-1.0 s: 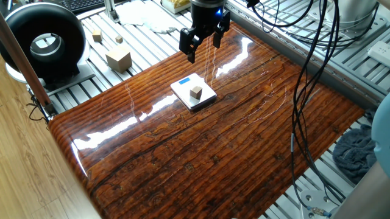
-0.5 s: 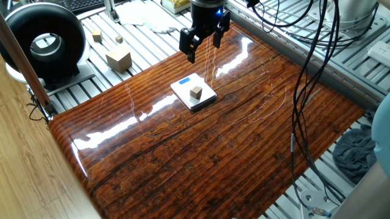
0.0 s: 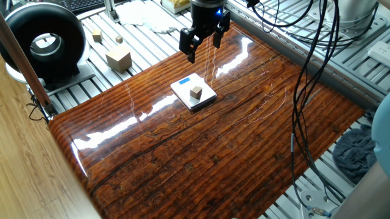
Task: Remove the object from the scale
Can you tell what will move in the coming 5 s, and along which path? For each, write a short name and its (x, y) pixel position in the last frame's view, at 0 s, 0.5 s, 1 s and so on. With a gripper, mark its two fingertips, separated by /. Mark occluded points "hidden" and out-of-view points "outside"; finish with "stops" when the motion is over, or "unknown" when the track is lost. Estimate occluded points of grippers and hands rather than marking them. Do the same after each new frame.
gripper: (192, 61)/(215, 48) (204, 57)/(204, 57) (203, 56)/(203, 56) (199, 60)/(199, 60) (197, 66)/(197, 66) (192, 70)/(199, 66) (189, 73)/(199, 66) (188, 79)/(198, 71) (187, 85)/(196, 77) (190, 89)/(199, 82) (189, 95)/(198, 87)

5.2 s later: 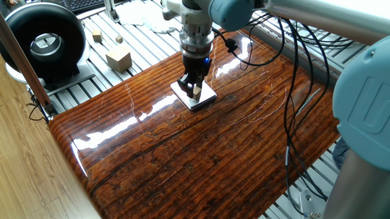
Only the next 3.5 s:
small wooden cube: (196, 92) (195, 93) (193, 92) (187, 90) (177, 92) (168, 96) (169, 100) (169, 103)
gripper: (189, 96)/(198, 89) (191, 96)/(197, 90) (192, 92)/(193, 91) (186, 91)/(186, 90) (174, 92)/(175, 92) (159, 98)/(171, 91) (162, 91)/(162, 91) (163, 81)/(163, 80)

